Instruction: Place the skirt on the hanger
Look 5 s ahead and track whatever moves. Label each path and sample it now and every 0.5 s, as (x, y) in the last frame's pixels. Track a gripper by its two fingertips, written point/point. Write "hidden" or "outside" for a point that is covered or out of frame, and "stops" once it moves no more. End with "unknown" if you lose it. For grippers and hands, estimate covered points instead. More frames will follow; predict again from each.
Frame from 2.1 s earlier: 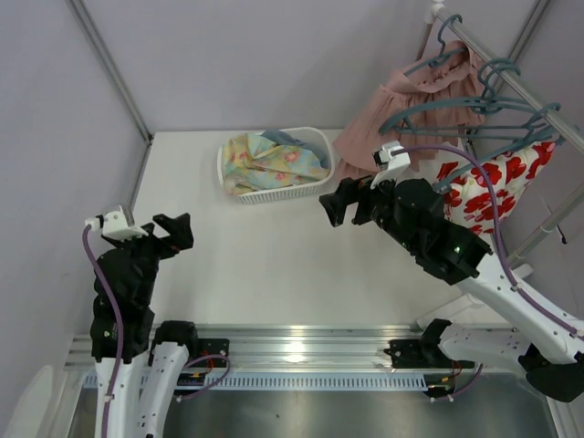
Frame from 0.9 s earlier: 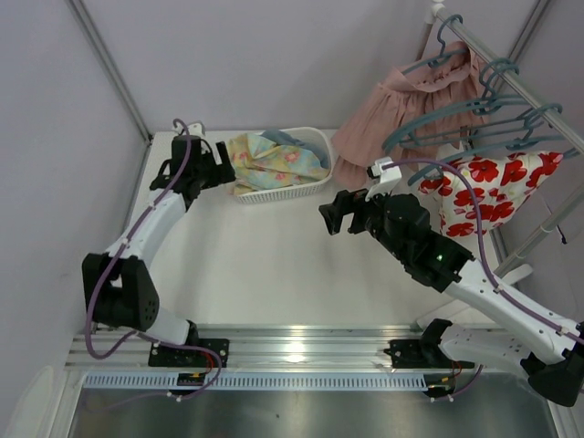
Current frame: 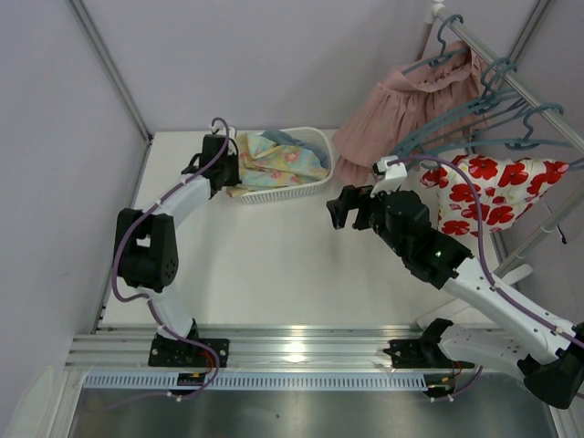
pastel floral skirt: (269, 165) (252, 171) (229, 211) (242, 289) (243, 289) (244, 288) (244, 288) (254, 282) (294, 263) (300, 258) (282, 241)
robot's left gripper: (235, 178)/(235, 178) (209, 128)/(209, 128) (211, 181)/(211, 181) (269, 276)/(272, 278) (215, 269)/(215, 269) (193, 272)/(222, 255) (178, 269)/(199, 245) (186, 283)/(201, 256) (185, 272)/(202, 248) (225, 264)/(244, 254) (210, 249)/(235, 237)
robot's right gripper: (329, 202)/(361, 196) (325, 204)/(355, 197) (315, 205)/(344, 196) (300, 234)/(329, 224) (302, 254)/(330, 245) (270, 286)/(292, 264) (255, 283)/(271, 257) (275, 248)/(275, 248) (322, 227)/(322, 227) (319, 208)/(319, 208) (264, 168)/(264, 168)

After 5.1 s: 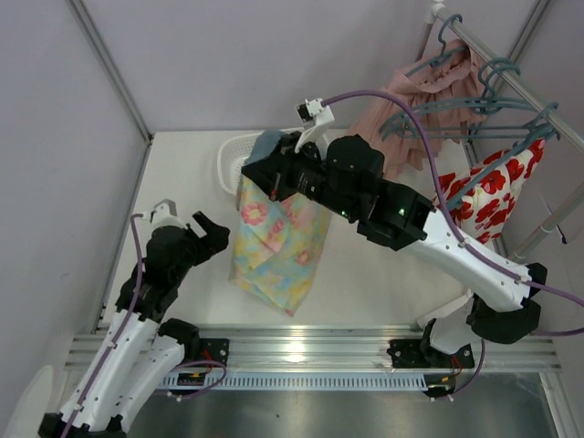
pastel floral skirt: (278, 237) (260, 265) (304, 284) (318, 288) (318, 288) (317, 288) (303, 285) (276, 276) (274, 277) (273, 278) (283, 271)
robot's left gripper: (201, 244)/(227, 230) (177, 240)/(204, 225) (223, 259)/(246, 253) (257, 259)/(283, 259) (277, 246)/(302, 247) (285, 244)/(297, 244) (268, 238)/(268, 238) (235, 241)/(235, 241) (230, 244)/(230, 244) (229, 250)/(229, 250) (227, 248)/(227, 248)
robot's right gripper: (245, 167)/(245, 167) (307, 201)/(307, 201) (372, 255)/(372, 255) (380, 259)/(380, 259) (381, 257)/(381, 257) (380, 256)/(380, 256) (374, 255)/(374, 255) (350, 249)/(373, 248) (283, 262)/(292, 241) (288, 257)/(290, 245) (307, 222)/(307, 222)

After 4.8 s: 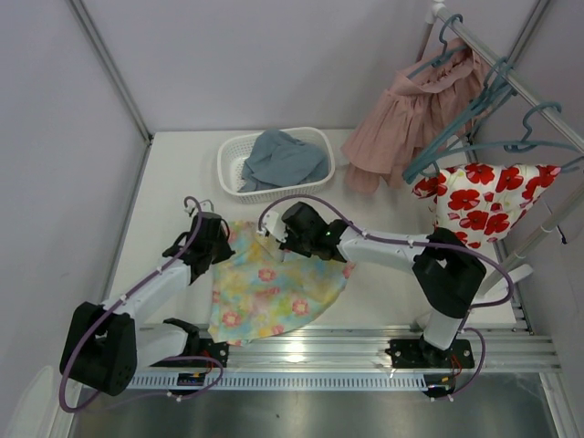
pastel floral skirt: (274, 278) (294, 262) (279, 266) (274, 266) (274, 266) (274, 268) (277, 270) (278, 270) (290, 277) (306, 290) (306, 290)
robot's left gripper: (228, 249)/(228, 249) (226, 246)/(226, 246) (215, 241)/(215, 241) (198, 250)/(223, 237) (234, 261)/(244, 258) (236, 267)/(243, 265) (233, 267)/(240, 264) (231, 267)/(238, 264) (232, 267)/(239, 264) (235, 235)/(252, 233) (254, 221)/(272, 224)
robot's right gripper: (299, 242)/(299, 242) (340, 184)/(340, 184) (312, 211)/(339, 199) (344, 260)/(373, 258) (343, 252)/(349, 252) (311, 236)/(338, 233) (348, 255)/(377, 254) (347, 258)/(370, 254) (352, 257)/(352, 257) (359, 284)/(390, 287) (367, 250)/(397, 259)

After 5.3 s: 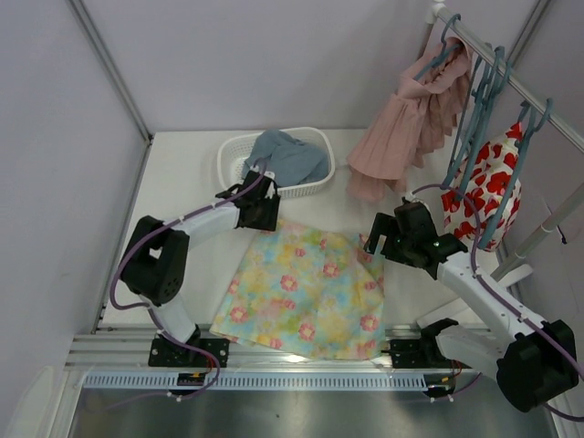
pastel floral skirt: (306, 290) (306, 290) (306, 290) (306, 290) (303, 289) (288, 265) (265, 220) (267, 208) (277, 202) (275, 200) (281, 240)
robot's left gripper: (255, 224)/(273, 227) (261, 221)/(277, 223) (266, 220)/(272, 220) (266, 223)/(266, 223) (265, 222)/(265, 222) (241, 193)/(241, 193) (170, 163)/(170, 163) (158, 167)/(158, 167) (180, 149)/(180, 149) (173, 148)/(173, 148) (168, 195)/(168, 195)
robot's right gripper: (366, 247)/(395, 256) (364, 238)/(391, 247) (365, 238)/(392, 247) (366, 240)/(388, 249) (376, 242)/(376, 242) (340, 223)/(340, 223) (339, 151)/(339, 151) (339, 167)/(339, 167) (344, 143)/(344, 143) (354, 134)/(354, 134) (355, 184)/(355, 184)

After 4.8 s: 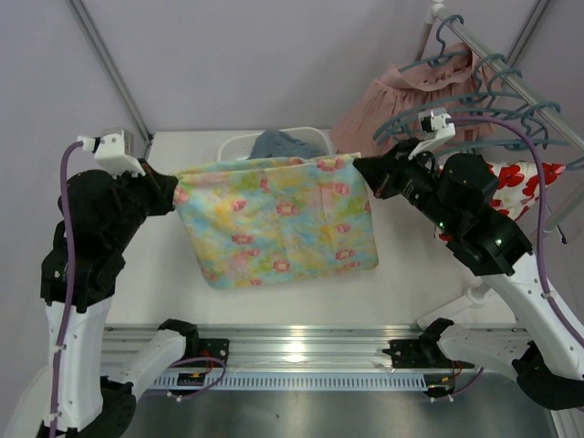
pastel floral skirt: (276, 220) (287, 271) (290, 274) (293, 276) stops
robot's left gripper: (173, 178)/(173, 178) (201, 212)/(201, 212) (224, 218)/(224, 218) (232, 213)/(232, 213) (210, 204)/(237, 198) (208, 248)/(233, 240) (210, 277)/(232, 262) (215, 288)/(230, 276) (221, 283)/(228, 277) stops
robot's right gripper: (357, 160)/(357, 160) (349, 201)/(349, 201) (351, 211)/(351, 211) (349, 204)/(349, 204) (329, 193)/(354, 191) (312, 226)/(335, 220) (271, 228)/(295, 227) (250, 228)/(274, 228) (218, 231)/(241, 231) (225, 238)/(244, 237) (227, 240)/(236, 239)

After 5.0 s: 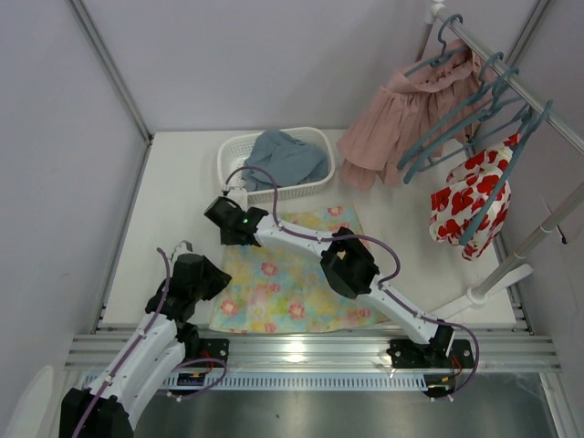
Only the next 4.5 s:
pastel floral skirt: (297, 276) (297, 276) (298, 275) (303, 275) (316, 274) (334, 269) (345, 268) (352, 267) stops
robot's left gripper: (223, 283)/(229, 278) (224, 283)/(227, 280) (226, 282)/(226, 282) (229, 270)/(229, 270) (261, 268)/(261, 268) (307, 259)/(307, 259) (351, 254)/(351, 254) (368, 256)/(368, 256) (377, 259)/(387, 257) (332, 267)/(361, 265)
robot's right gripper: (228, 240)/(235, 239) (232, 240)/(232, 240) (229, 234)/(229, 234) (239, 226)/(239, 226) (267, 223)/(267, 223) (314, 214)/(314, 214) (346, 205)/(346, 205) (362, 208)/(362, 208) (370, 209)/(370, 209) (355, 200)/(370, 198)

